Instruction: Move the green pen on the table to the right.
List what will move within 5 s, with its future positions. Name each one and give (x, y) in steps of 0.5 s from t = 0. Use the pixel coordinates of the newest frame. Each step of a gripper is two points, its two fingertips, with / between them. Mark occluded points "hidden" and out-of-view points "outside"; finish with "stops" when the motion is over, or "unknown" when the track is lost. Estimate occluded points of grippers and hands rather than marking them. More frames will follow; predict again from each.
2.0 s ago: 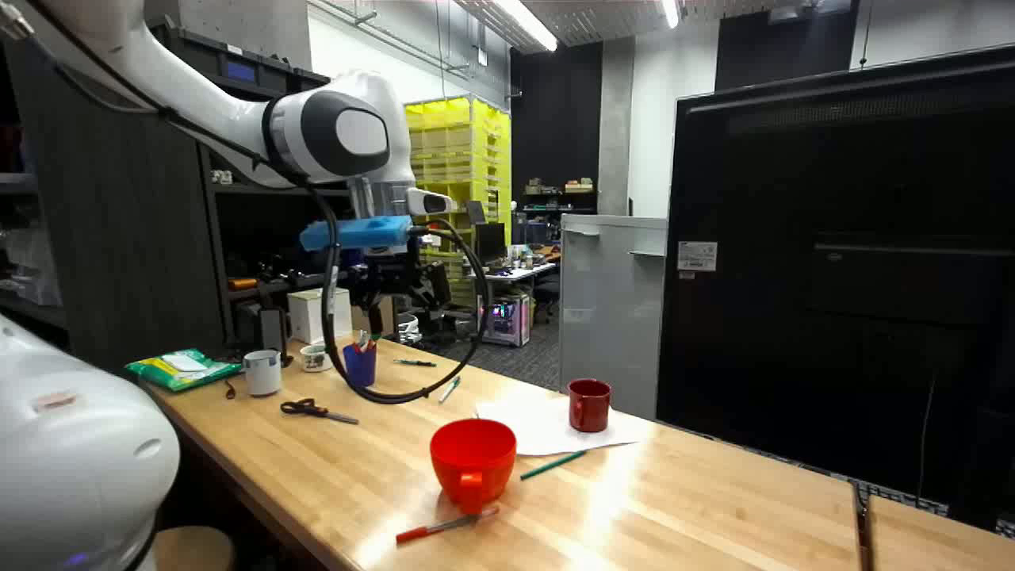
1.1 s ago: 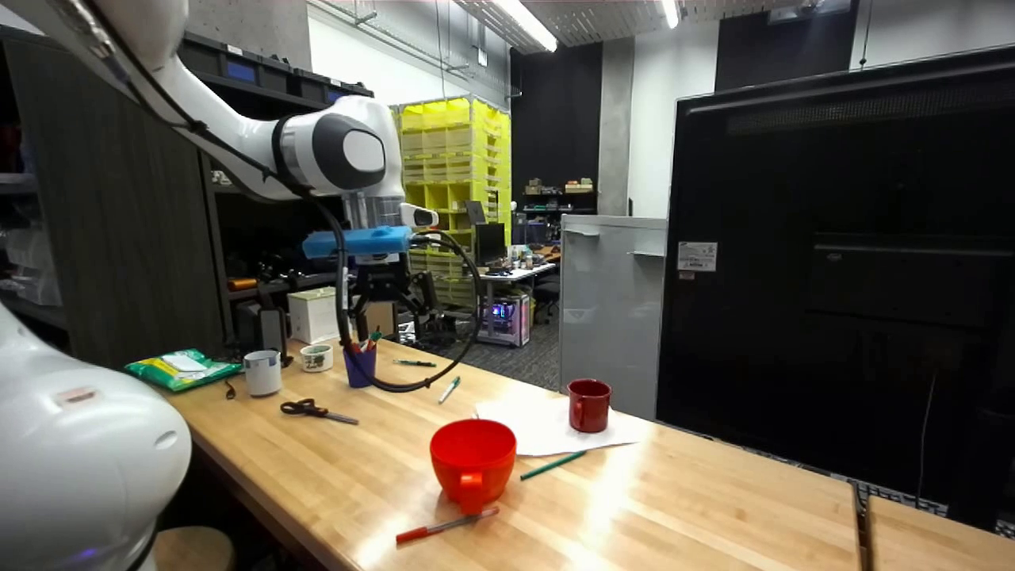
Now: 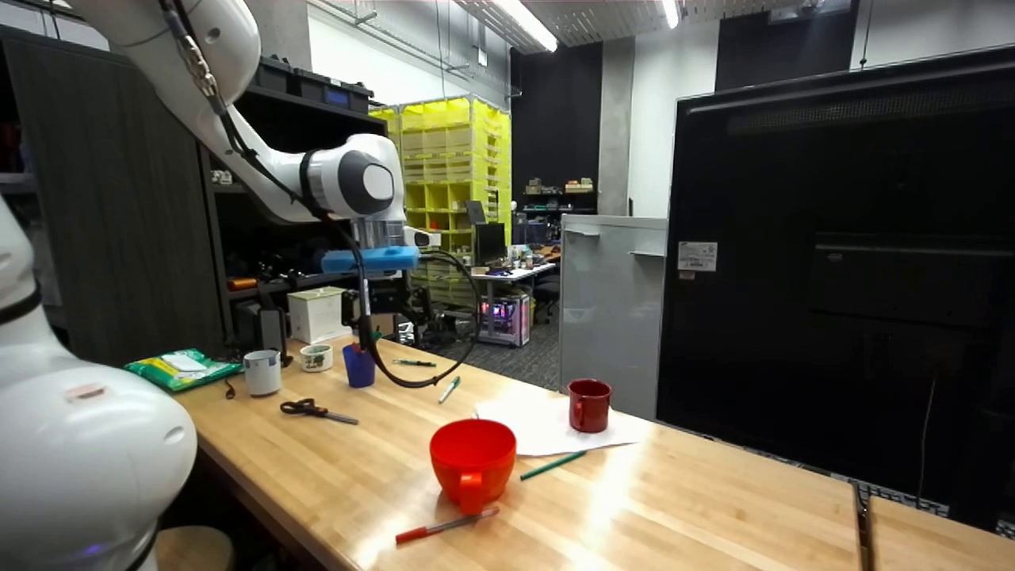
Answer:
white pen with green cap: (450, 389) (450, 389) (450, 389) (450, 389) (450, 389) (450, 389) (450, 389) (449, 390) (449, 363) (449, 337) (449, 332)
gripper: (418, 349)/(369, 352) (433, 352)/(388, 357) (451, 358)/(411, 363) (459, 361)/(421, 365) (464, 374)/(428, 376) (467, 388)/(432, 389) (462, 393)/(441, 394) (452, 393)/(448, 393) (459, 373)/(454, 373) (458, 341)/(454, 341) (459, 348)/(454, 348)

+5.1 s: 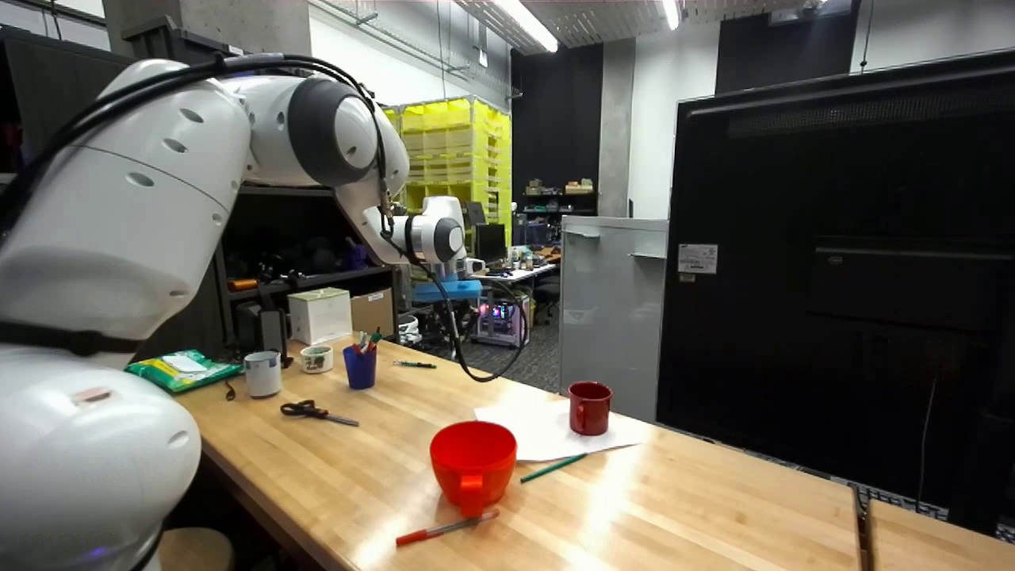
white pen with green cap: (449, 332) (464, 312) (510, 278) (569, 277) (595, 293) (613, 313) (634, 320) (673, 314) (724, 336) (747, 390) (769, 436)
gripper: (459, 348)/(454, 348) (469, 330)/(465, 330) (513, 293)/(508, 293) (570, 279)/(565, 279) (614, 309)/(610, 308) (624, 332)/(620, 330) (623, 332)/(619, 330) (670, 309)/(666, 306) (712, 342)/(709, 338) (732, 391)/(731, 387) (757, 444)/(756, 439)

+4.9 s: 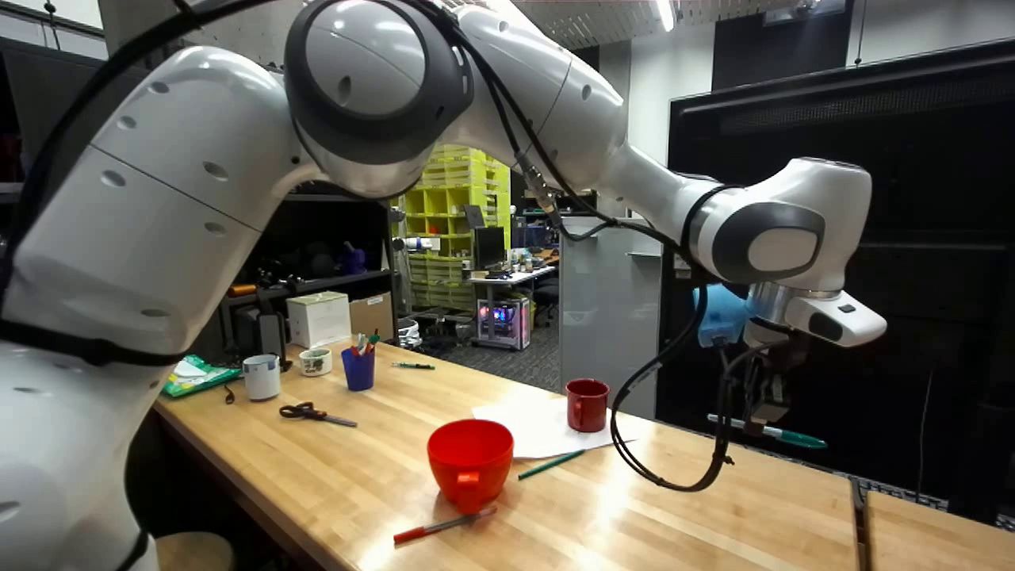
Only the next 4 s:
white pen with green cap: (766, 431) (777, 446) (776, 444) (746, 469) (726, 510) (715, 514) stops
gripper: (751, 432)/(750, 428) (762, 445)/(761, 440) (761, 445)/(760, 440) (732, 469)/(731, 464) (705, 506)/(704, 501) (697, 510)/(694, 493) (700, 474)/(687, 444) (698, 433)/(667, 409) (658, 396)/(616, 380)

